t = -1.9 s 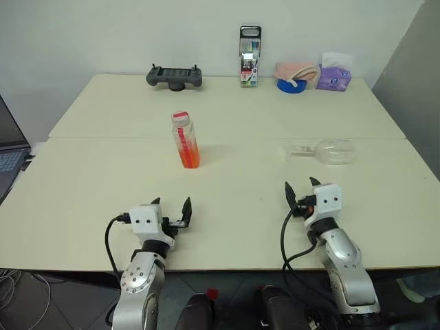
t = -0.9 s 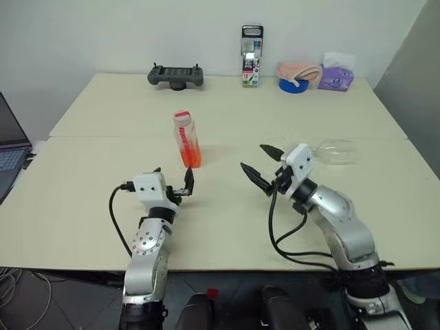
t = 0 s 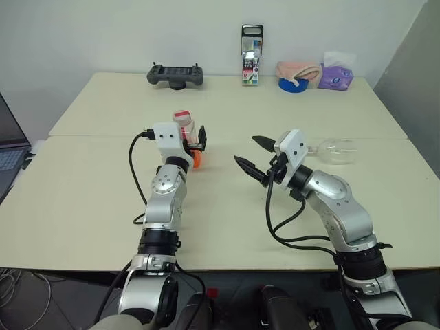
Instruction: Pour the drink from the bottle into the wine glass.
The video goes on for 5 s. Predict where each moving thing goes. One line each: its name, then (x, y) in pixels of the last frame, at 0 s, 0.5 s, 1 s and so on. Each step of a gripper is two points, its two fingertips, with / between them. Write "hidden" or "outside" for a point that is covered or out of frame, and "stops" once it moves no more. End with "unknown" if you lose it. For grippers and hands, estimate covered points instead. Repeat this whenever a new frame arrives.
clear plastic drink bottle: (188, 140) (201, 147) (214, 155) (230, 165) (235, 171) (238, 170) (253, 185) (255, 190) (255, 186) (252, 177) (247, 173)
bottle cap with red stripe: (182, 117) (197, 124) (212, 131) (230, 142) (238, 148) (240, 146) (255, 161) (259, 168) (258, 165) (253, 156) (249, 151)
left gripper: (174, 126)/(203, 125) (190, 131)/(216, 133) (205, 135)/(230, 141) (225, 144)/(247, 155) (232, 152)/(249, 168) (235, 151)/(252, 167) (257, 162)/(272, 180) (261, 168)/(275, 185) (260, 164)/(274, 181) (253, 157)/(269, 172) (247, 153)/(263, 168)
right gripper: (234, 156)/(252, 137) (237, 147)/(256, 128) (241, 137)/(260, 120) (235, 142)/(254, 125) (223, 153)/(241, 135) (226, 150)/(241, 137) (245, 171)/(247, 153) (253, 174)/(245, 140) (260, 171)/(262, 132) (259, 146)/(280, 119) (240, 152)/(269, 134)

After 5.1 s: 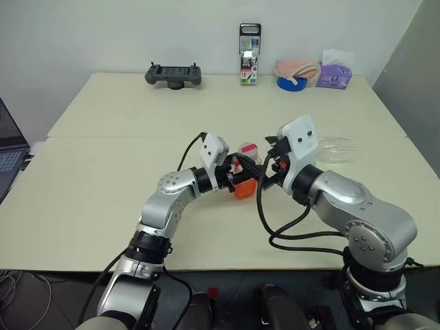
clear plastic drink bottle: (245, 172) (244, 172) (245, 173) (246, 177) (252, 190) (254, 187) (252, 187) (245, 177) stops
bottle cap with red stripe: (248, 151) (246, 150) (246, 151) (247, 155) (254, 167) (255, 164) (252, 165) (247, 156) stops
left gripper: (245, 153)/(262, 168) (243, 152)/(261, 167) (243, 153)/(261, 168) (247, 156)/(263, 172) (257, 168)/(271, 185) (258, 165)/(273, 182) (254, 166)/(270, 182) (247, 157)/(261, 174) stops
right gripper: (236, 155)/(265, 138) (236, 155)/(265, 141) (232, 150)/(250, 141) (236, 161)/(242, 144) (248, 177)/(244, 159) (254, 176)/(251, 144) (255, 179)/(261, 143) (244, 160)/(268, 137) (232, 158)/(262, 141) (229, 160)/(259, 144) (230, 161)/(251, 147)

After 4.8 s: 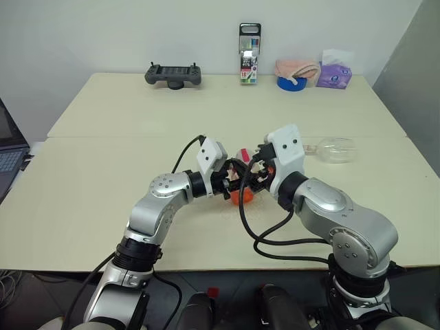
right gripper: (230, 159)/(256, 146) (231, 163)/(244, 147) (236, 169)/(238, 152) (245, 176)/(243, 151) (247, 176)/(249, 144) (238, 171)/(244, 145) (235, 163)/(238, 152) (239, 165)/(241, 153) (237, 170)/(244, 147) (234, 169)/(243, 145) (236, 166)/(242, 148)

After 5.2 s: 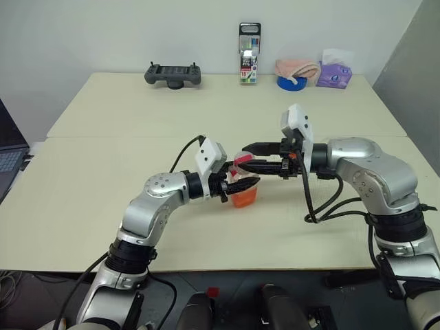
clear plastic drink bottle: (243, 181) (243, 183) (241, 174) (240, 170) (170, 142) (155, 141) stops
bottle cap with red stripe: (244, 161) (263, 157) (325, 179) (342, 196) hidden hidden hidden hidden hidden hidden hidden
left gripper: (245, 160)/(261, 178) (245, 162)/(259, 180) (242, 153)/(258, 170) (240, 149)/(256, 165) (155, 126)/(181, 127) (135, 125)/(164, 124) (139, 140)/(172, 140) (145, 156)/(176, 157) (160, 175)/(186, 180) (178, 175)/(203, 184) (196, 175)/(219, 187)
right gripper: (237, 165)/(241, 149) (261, 165)/(256, 146) (316, 177)/(327, 172) (331, 190)/(344, 187) (224, 160)/(243, 138) (205, 171)/(223, 146) (215, 163)/(235, 140) (247, 153)/(269, 139) (283, 150)/(303, 148) (293, 144)/(304, 150) (303, 139)/(306, 152)

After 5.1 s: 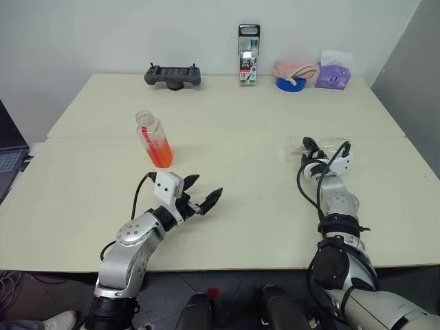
clear wine glass: (323, 150) (287, 142) (243, 135) (223, 144) (224, 153) (235, 154) (238, 154) stops
left gripper: (200, 175)/(223, 188) (191, 181)/(215, 194) (180, 189)/(206, 202) (181, 195)/(206, 208) (180, 198)/(204, 210) (179, 195)/(203, 207) (165, 187)/(191, 196) (125, 154)/(156, 160) (126, 135)/(158, 141) (127, 125)/(159, 130) (134, 123)/(165, 125)
right gripper: (305, 138)/(306, 153) (274, 143)/(278, 147) (236, 147)/(245, 146) (223, 157)/(231, 154) (222, 166)/(231, 162) (227, 171)/(238, 166) (239, 190)/(254, 170) (292, 175)/(300, 146) (285, 136)/(290, 98) (280, 139)/(287, 104) (276, 147)/(283, 113)

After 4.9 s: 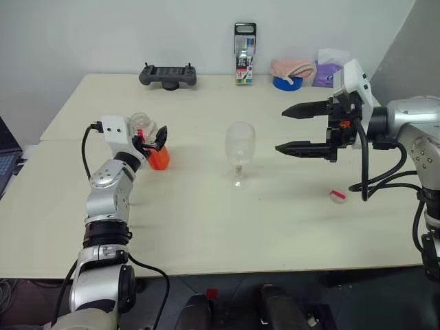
clear plastic drink bottle: (151, 142) (150, 139) (179, 95) (205, 97) (211, 99) (214, 98) (216, 96) (216, 94) (216, 93) (215, 93) (209, 96)
left gripper: (134, 124)/(166, 126) (133, 120)/(160, 122) (171, 67)/(196, 85) (208, 78)/(225, 99) (223, 88)/(233, 99) (227, 94)/(236, 92) (231, 98)/(239, 86) (231, 98)/(240, 86) (232, 99)/(240, 87) (230, 97)/(239, 89) (219, 83)/(232, 96)
right gripper: (275, 147)/(281, 113) (278, 144)/(289, 113) (307, 151)/(329, 130) (310, 164)/(335, 144) (300, 166)/(324, 145) (292, 167)/(315, 145) (285, 166)/(307, 142) (284, 165)/(306, 141) (283, 165)/(305, 140) (280, 161)/(303, 135) (276, 149)/(298, 122)

